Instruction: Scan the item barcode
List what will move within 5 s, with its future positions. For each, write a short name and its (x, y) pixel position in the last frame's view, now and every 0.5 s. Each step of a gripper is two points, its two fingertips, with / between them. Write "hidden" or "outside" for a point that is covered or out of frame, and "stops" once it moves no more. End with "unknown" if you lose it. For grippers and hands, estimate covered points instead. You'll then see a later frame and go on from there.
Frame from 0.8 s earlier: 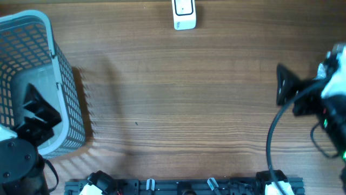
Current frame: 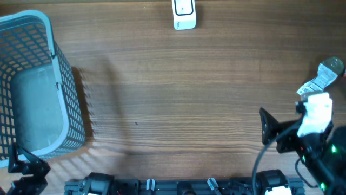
robot's left gripper: outside/(15, 142) outside/(40, 187) (36, 176)/(67, 157) (45, 182)/(75, 161) (46, 182)/(75, 161) (46, 182)/(75, 161) (46, 182)/(75, 161) (46, 182)/(75, 161) (46, 182)/(75, 161) (41, 175)/(72, 156) (82, 100)/(111, 100)
robot's right gripper: (263, 109)/(301, 103) (275, 155)/(314, 148) (268, 125)/(304, 122) (255, 114)/(287, 112) (252, 95)/(282, 94) (237, 103)/(263, 101) (233, 106)/(259, 103) (248, 100)/(276, 99) stops

